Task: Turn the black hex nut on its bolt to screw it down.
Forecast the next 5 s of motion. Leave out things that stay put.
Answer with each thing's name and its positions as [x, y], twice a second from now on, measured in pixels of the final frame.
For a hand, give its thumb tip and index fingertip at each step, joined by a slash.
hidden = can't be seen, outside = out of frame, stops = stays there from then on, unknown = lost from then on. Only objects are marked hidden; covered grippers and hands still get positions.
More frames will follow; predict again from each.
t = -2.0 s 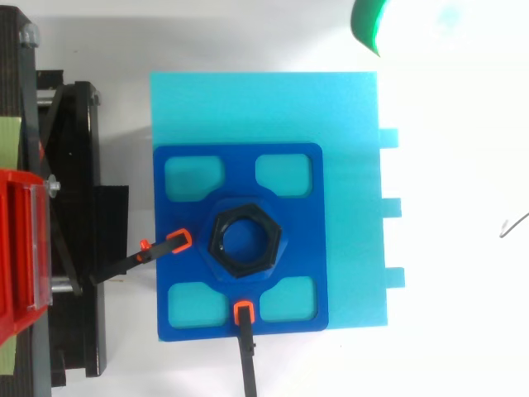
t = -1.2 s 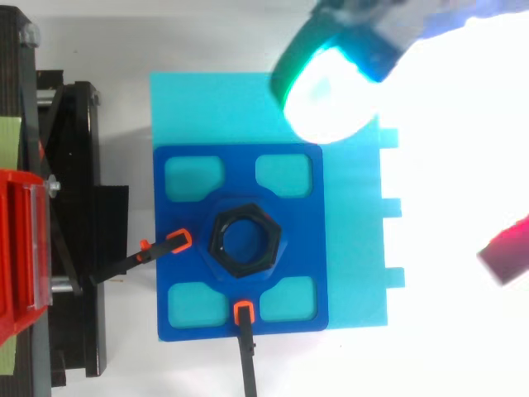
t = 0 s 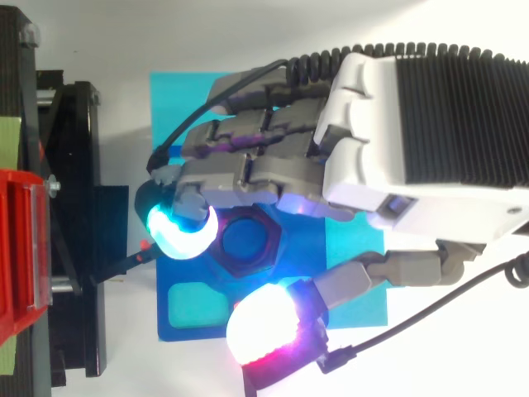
five-fingered robot hand: [259, 323]/[185, 235] [244, 336]/[176, 252] [226, 340]/[155, 265] [226, 338]/[155, 270] [235, 343]/[165, 279] [242, 359]/[172, 298] [248, 361]/[179, 304] [253, 353]/[184, 298] [257, 337]/[188, 282] [262, 310]/[193, 255] [273, 281]/[200, 219]

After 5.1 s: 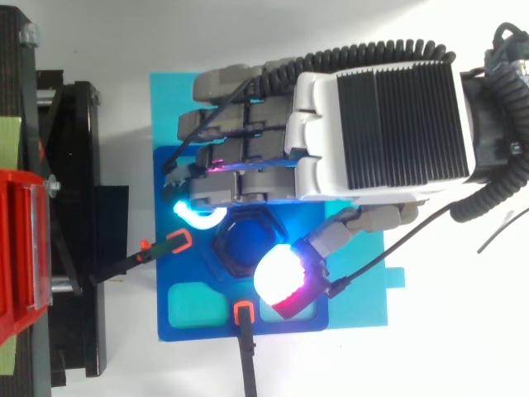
five-fingered robot hand: [276, 274]/[202, 209] [278, 261]/[198, 189] [267, 304]/[189, 236] [256, 348]/[180, 283] [258, 345]/[182, 282] [267, 310]/[191, 249] [276, 275]/[201, 216] [273, 295]/[193, 236] [258, 346]/[177, 288] [261, 357]/[184, 300] [265, 341]/[189, 285]

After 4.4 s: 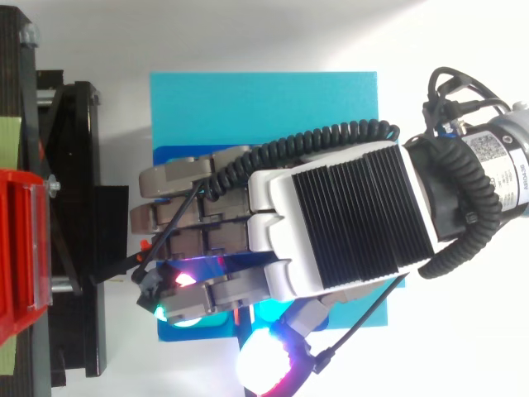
five-fingered robot hand: [260, 360]/[183, 304] [264, 344]/[188, 288] [268, 328]/[193, 273] [273, 309]/[197, 255] [281, 284]/[200, 232] [287, 276]/[200, 220] [282, 306]/[182, 247] [280, 343]/[180, 286] [283, 361]/[190, 307] [294, 357]/[200, 307] [304, 341]/[208, 293]

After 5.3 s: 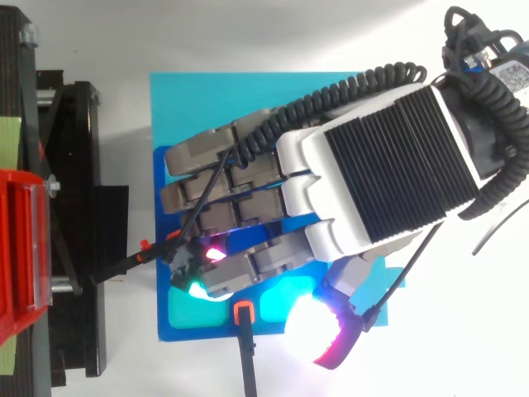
five-fingered robot hand: [310, 328]/[212, 280] [315, 311]/[219, 265] [304, 313]/[207, 268] [293, 316]/[195, 271] [285, 314]/[187, 270] [287, 295]/[193, 251] [291, 279]/[199, 236] [299, 261]/[209, 218] [289, 286]/[200, 242] [274, 321]/[185, 277] [268, 334]/[179, 290]

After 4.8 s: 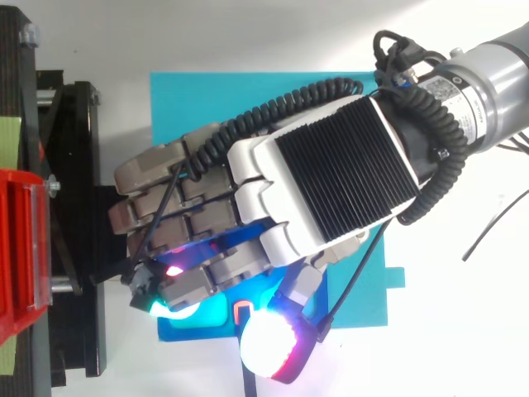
five-fingered robot hand: [265, 342]/[176, 298] [272, 321]/[184, 278] [279, 300]/[193, 258] [289, 275]/[203, 233] [303, 243]/[216, 203] [285, 280]/[194, 238] [272, 308]/[184, 265] [263, 329]/[180, 285] [260, 329]/[181, 284] [264, 302]/[188, 258] [276, 267]/[199, 223]

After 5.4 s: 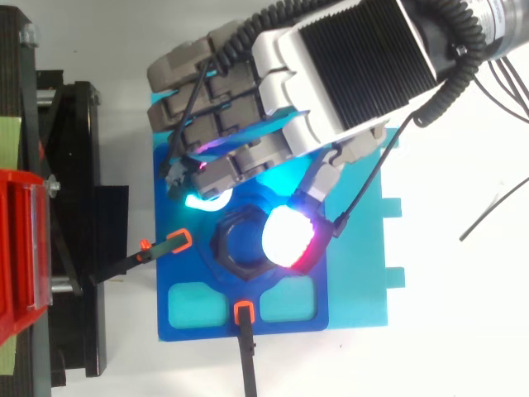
five-fingered robot hand: [286, 236]/[208, 192] [289, 229]/[206, 185] [274, 290]/[171, 242] [259, 333]/[168, 285] [252, 352]/[170, 304] [260, 344]/[182, 298] [272, 328]/[198, 285] [273, 303]/[197, 257] [283, 264]/[204, 216] [288, 255]/[198, 208] [277, 320]/[167, 279]

